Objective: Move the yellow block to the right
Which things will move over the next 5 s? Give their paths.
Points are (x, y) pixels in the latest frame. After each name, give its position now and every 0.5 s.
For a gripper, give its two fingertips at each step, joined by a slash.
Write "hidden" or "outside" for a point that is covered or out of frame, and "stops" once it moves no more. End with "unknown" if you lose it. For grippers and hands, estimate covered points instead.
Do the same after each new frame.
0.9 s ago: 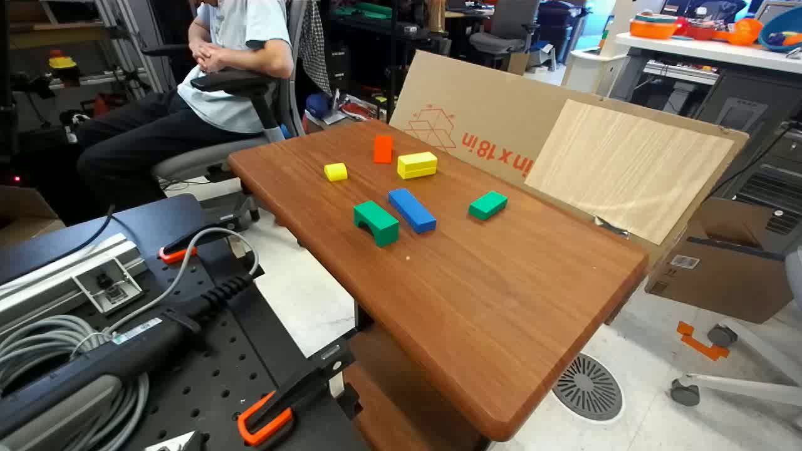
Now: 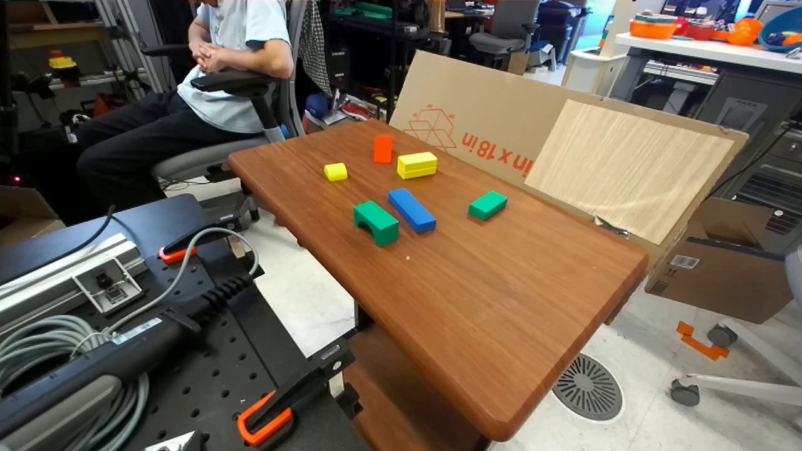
yellow half-round block: (336, 172) (336, 172) (336, 172) (336, 172) (338, 171) (343, 171) (349, 171) (351, 169) (321, 164) (308, 144) (360, 165)
gripper: outside outside (325, 61)/(264, 47) (334, 158)/(276, 145) (368, 160)/(313, 159) (368, 164)/(318, 166) (365, 171)/(334, 173) (360, 169)/(342, 169) (334, 164)/(315, 162) (321, 145)/(304, 140) (365, 162)/(351, 152)

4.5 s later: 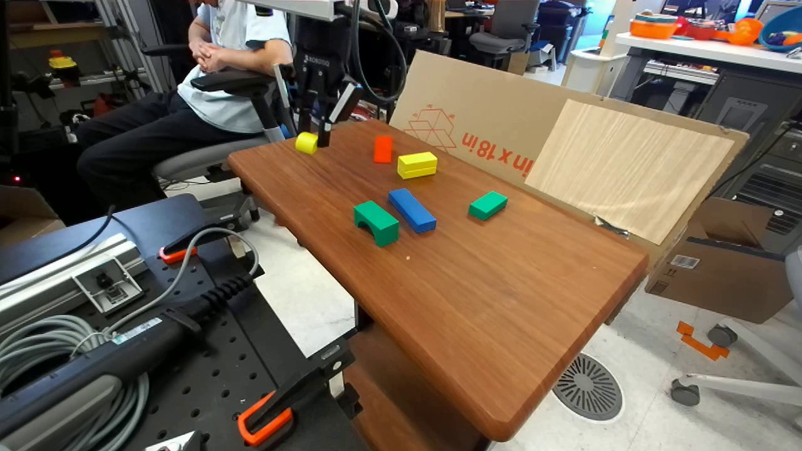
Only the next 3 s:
yellow half-round block: (307, 143) (364, 167) (422, 190) (472, 218) (485, 245) stops
gripper: (323, 146)/(306, 140) (369, 164)/(355, 153) (431, 189)/(420, 173) (488, 229)/(476, 212) (496, 258)/(481, 243) (512, 246)/(471, 219) (453, 157)/(407, 135)

